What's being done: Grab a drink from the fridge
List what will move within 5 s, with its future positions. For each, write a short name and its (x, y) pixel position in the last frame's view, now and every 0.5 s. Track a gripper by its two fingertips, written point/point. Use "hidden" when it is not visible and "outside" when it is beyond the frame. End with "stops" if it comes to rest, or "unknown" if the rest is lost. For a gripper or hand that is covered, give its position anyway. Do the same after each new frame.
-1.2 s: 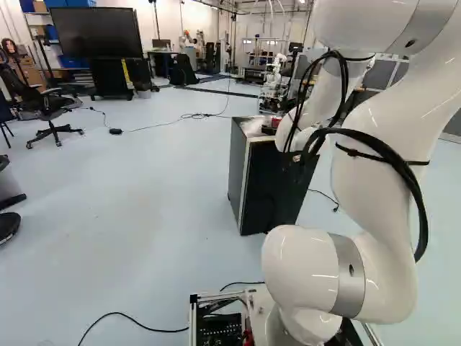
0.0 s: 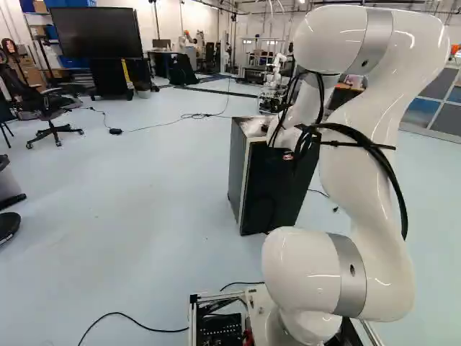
red drink can: hidden hidden hidden hidden hidden hidden hidden hidden hidden (258, 135) (256, 145)
robot gripper: (274, 125)/(287, 125) (271, 124)/(284, 124) (272, 124)/(282, 124) (273, 120)/(283, 120) (272, 119)/(283, 119) (271, 118)/(282, 118) (270, 118)/(281, 118) (265, 122)/(276, 122) (259, 128)/(272, 128) (254, 136)/(267, 136) (251, 146)/(265, 146)

